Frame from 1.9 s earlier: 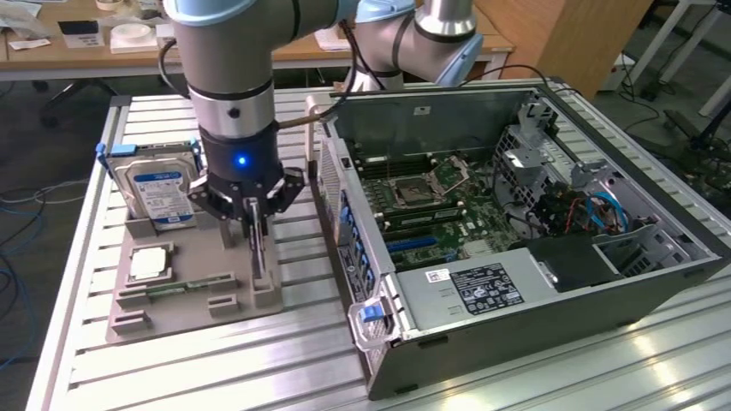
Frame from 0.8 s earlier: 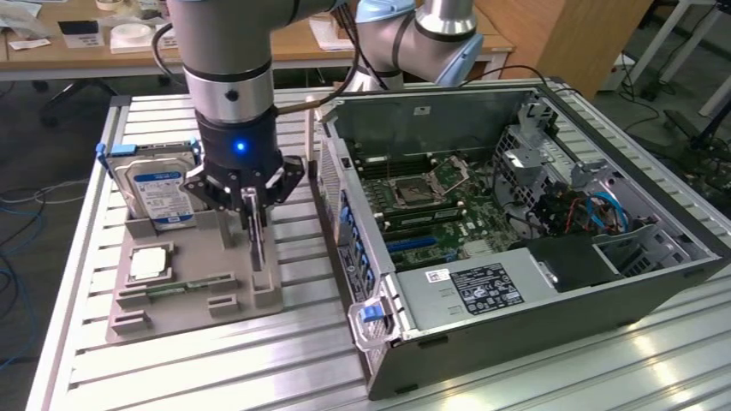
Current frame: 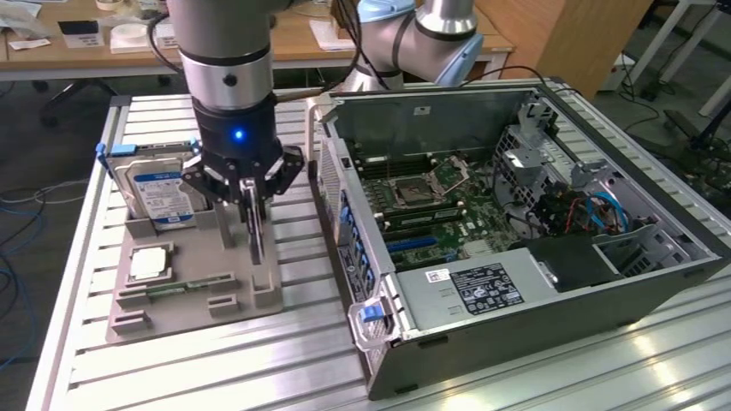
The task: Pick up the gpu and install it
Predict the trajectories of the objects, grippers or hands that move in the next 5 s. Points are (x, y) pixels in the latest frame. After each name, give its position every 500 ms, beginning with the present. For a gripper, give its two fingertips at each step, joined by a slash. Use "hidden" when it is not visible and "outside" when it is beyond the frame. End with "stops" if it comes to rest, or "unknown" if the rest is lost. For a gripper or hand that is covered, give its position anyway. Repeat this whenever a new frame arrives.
graphics card: (252, 223) (251, 214) (249, 204) (247, 194) (246, 183) (244, 174) (243, 162) (242, 151) (240, 140) (238, 127) (236, 113)
gripper: (260, 216)/(245, 219) (259, 209)/(244, 211) (258, 200)/(243, 203) (257, 191)/(241, 193) (255, 180)/(239, 182) (254, 172)/(237, 174) (253, 163)/(236, 165) (252, 154)/(234, 155) (250, 144)/(232, 145) (248, 130)/(230, 132) (247, 120)/(228, 122)

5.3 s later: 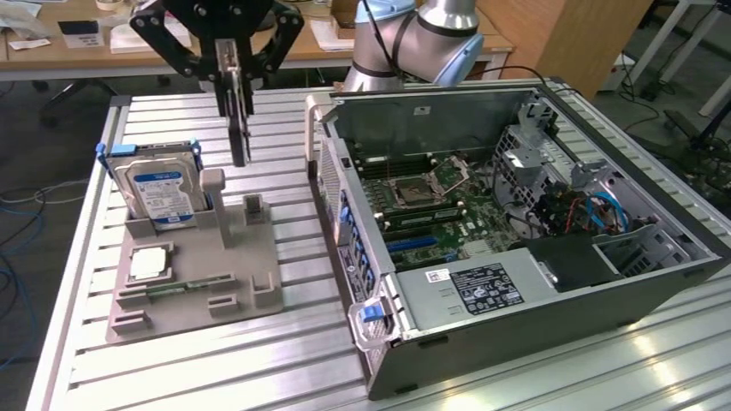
graphics card: (234, 104) (234, 102) (240, 101) (250, 100) (262, 100) (271, 99) (281, 99) (289, 99) (297, 99) (304, 99) (311, 99)
gripper: (246, 112)/(227, 113) (245, 109)/(226, 110) (247, 109)/(228, 110) (260, 108)/(241, 110) (271, 108)/(252, 109) (279, 107)/(260, 108) (286, 107)/(268, 108) (293, 106)/(275, 107) (300, 106)/(282, 107) (307, 105)/(289, 106) (314, 105)/(297, 106)

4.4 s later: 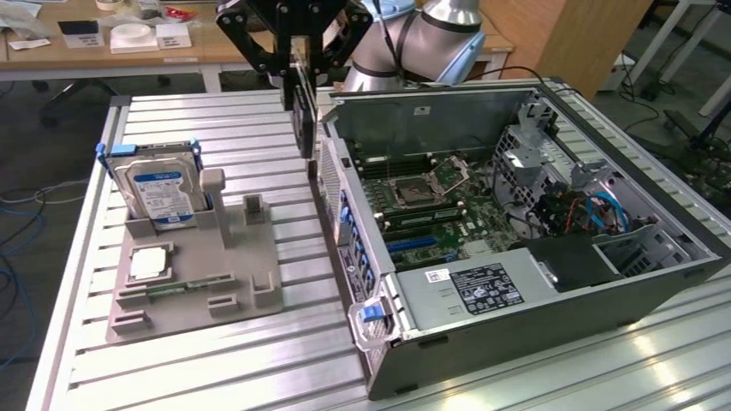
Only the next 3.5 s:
graphics card: (303, 99) (309, 99) (316, 99) (323, 99) (329, 99) (337, 99) (347, 99) (358, 99)
gripper: (305, 105)/(287, 107) (313, 105)/(295, 106) (320, 104)/(302, 106) (326, 104)/(309, 105) (332, 104)/(315, 105) (338, 103)/(321, 104) (345, 103)/(328, 104) (355, 102)/(339, 103)

